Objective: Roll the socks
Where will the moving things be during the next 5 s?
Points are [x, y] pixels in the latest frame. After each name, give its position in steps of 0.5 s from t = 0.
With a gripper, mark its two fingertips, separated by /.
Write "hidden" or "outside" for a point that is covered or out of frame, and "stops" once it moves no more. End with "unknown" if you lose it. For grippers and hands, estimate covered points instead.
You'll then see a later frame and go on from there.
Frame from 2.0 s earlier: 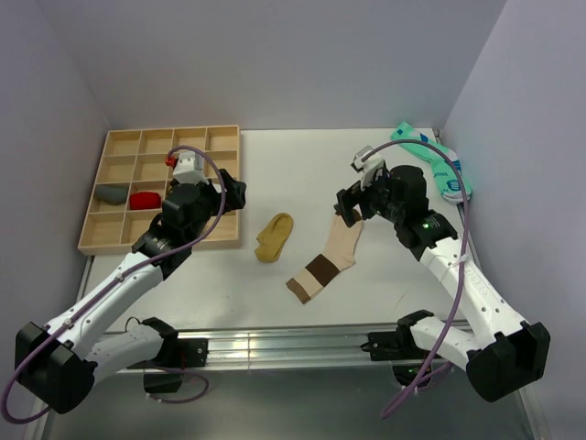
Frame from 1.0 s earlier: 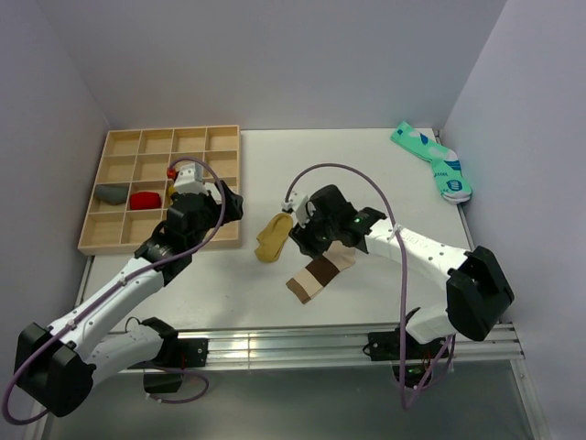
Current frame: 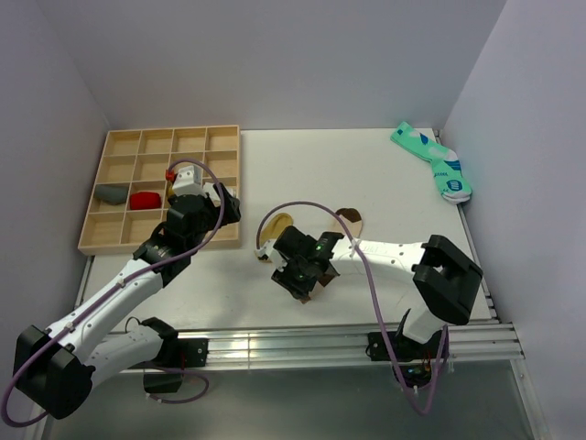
beige and brown striped sock: [331, 258] [331, 258] [335, 249] [337, 243] [337, 242] [337, 241] [337, 240] [339, 238] [344, 235] [346, 234] [348, 232]
robot's left gripper: [207, 207]/[236, 200] [206, 206]/[235, 199] [208, 207]/[236, 200] [235, 210]/[250, 210] [242, 207]/[257, 208] [235, 202]/[252, 203] [231, 203]/[249, 203] [232, 205]/[247, 204] [252, 215]/[261, 217] [294, 234]/[301, 240] [317, 240]/[321, 249]
robot's right gripper: [295, 297]/[300, 287] [296, 301]/[301, 291] [301, 287]/[301, 286] [307, 262]/[307, 262] [304, 272]/[309, 263] [301, 279]/[307, 271] [299, 279]/[306, 268] [302, 270]/[303, 268] [316, 262]/[316, 261] [324, 272]/[324, 271] [332, 269]/[333, 269]

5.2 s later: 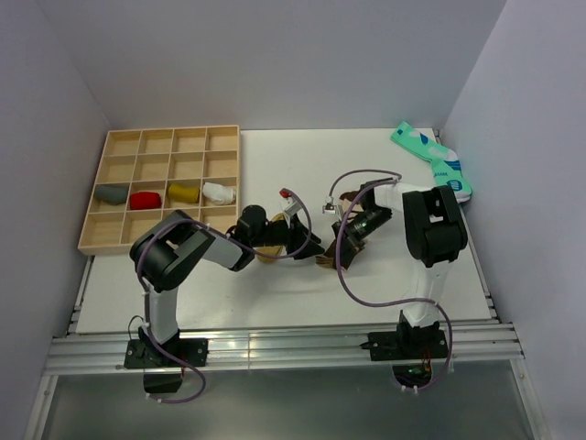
robot's left gripper: [321, 241]/[324, 250] [329, 249]/[332, 258] [331, 253]/[334, 262] [333, 254]/[336, 261] [335, 257]/[335, 257] [335, 258]/[335, 258] [336, 262]/[336, 262] [338, 263]/[338, 263] [343, 271]/[343, 271] [341, 271]/[341, 271] [342, 267]/[342, 267]
robot's right gripper: [334, 267]/[334, 267] [338, 265]/[338, 265] [341, 263]/[341, 263] [342, 261]/[343, 261] [343, 261]/[344, 261] [346, 245]/[353, 243] [355, 237]/[359, 236] [351, 230]/[354, 229] [350, 229]/[354, 228] [347, 226]/[351, 224] [337, 243]/[338, 242]

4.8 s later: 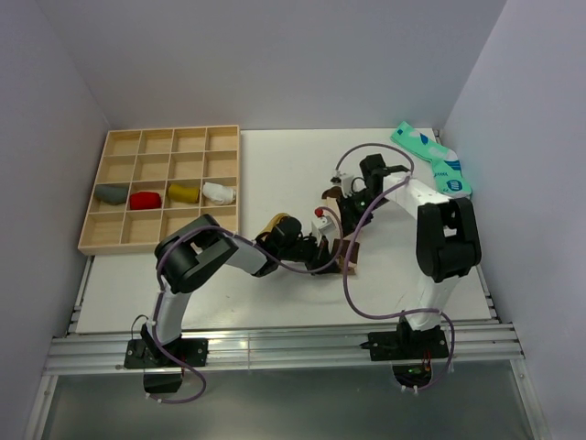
robot's left gripper: [340, 270]/[340, 270] [342, 264]/[342, 264] [340, 262]/[340, 262] [341, 262]/[341, 262] [342, 261]/[342, 261] stops
robot's right gripper: [341, 236]/[342, 235] [337, 252]/[338, 251] [345, 259]/[346, 259] [353, 262]/[353, 262] [364, 239]/[364, 239] [364, 253]/[366, 249] [359, 260]/[361, 251] [354, 270]/[354, 259] [351, 269]/[351, 256] [352, 270]/[352, 256] [352, 262]/[352, 259]

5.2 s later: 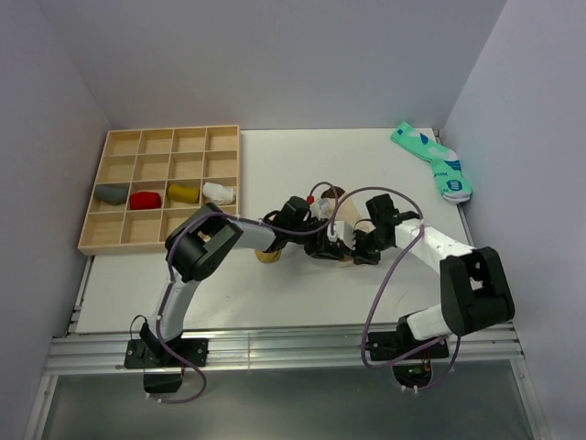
beige and brown striped sock: [347, 228] [350, 228] [357, 230] stops
robot's left gripper: [339, 257]/[342, 256] [330, 246]/[334, 246] [345, 245]/[350, 249] [349, 248]/[354, 255] [351, 249]/[357, 258] [352, 253]/[356, 259] [355, 257]/[355, 257] stops
robot's right gripper: [355, 262]/[355, 260] [361, 261]/[361, 260] [359, 263]/[359, 262] [361, 263]/[362, 262] [364, 262]/[364, 261] [365, 261]/[365, 261] [364, 259]/[368, 257] [371, 238]/[378, 235] [364, 232]/[370, 229] [360, 225]/[368, 221] [370, 212]/[380, 207]

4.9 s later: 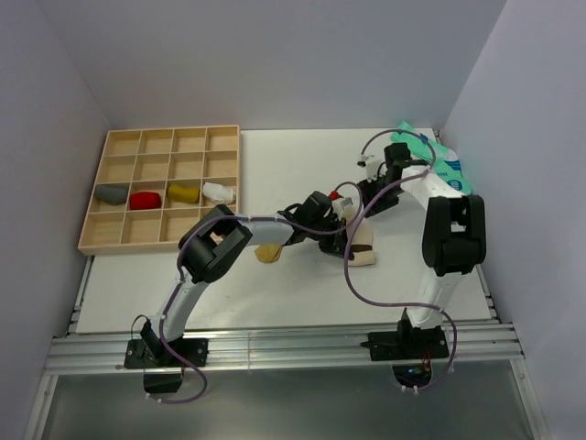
robot's left gripper: [352, 258]/[352, 258] [351, 263]/[351, 263] [350, 264]/[350, 264] [350, 264]/[350, 264] [346, 264]/[350, 263] [338, 257]/[343, 255] [336, 244]/[345, 248] [353, 243]/[361, 253] [356, 252]/[361, 262] [358, 257]/[359, 258] [351, 256]/[357, 263]
robot's right gripper: [365, 216]/[376, 211] [378, 235]/[386, 227] [368, 267]/[371, 254] [361, 275]/[363, 259] [362, 267]/[362, 262] [367, 264]/[368, 261] [370, 264]/[370, 263] stops

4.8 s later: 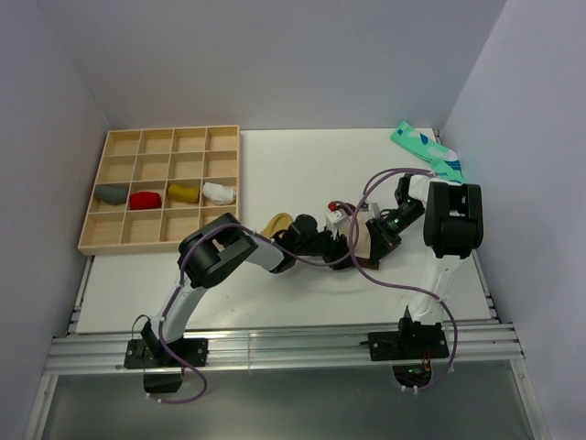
beige and brown striped sock: [362, 236] [362, 236] [362, 236] [362, 236] [363, 236] [363, 236] [361, 240] [356, 250] stops
robot's left gripper: [354, 256]/[359, 263] [356, 247]/[362, 254] [365, 239]/[370, 248] [362, 251]/[366, 259] [361, 255]/[364, 259] [363, 257]/[363, 257] [360, 262]/[360, 262] [354, 272]/[354, 272] [353, 273]/[353, 273] [352, 271]/[352, 271] [347, 271]/[352, 268]
robot's right gripper: [371, 263]/[373, 262] [372, 263]/[373, 262] [372, 263]/[374, 263] [373, 262]/[374, 261] [373, 261]/[375, 261] [371, 262]/[375, 260] [373, 247]/[380, 239] [374, 269]/[378, 256] [368, 282]/[370, 263] [364, 285]/[364, 267] [364, 277]/[364, 272]

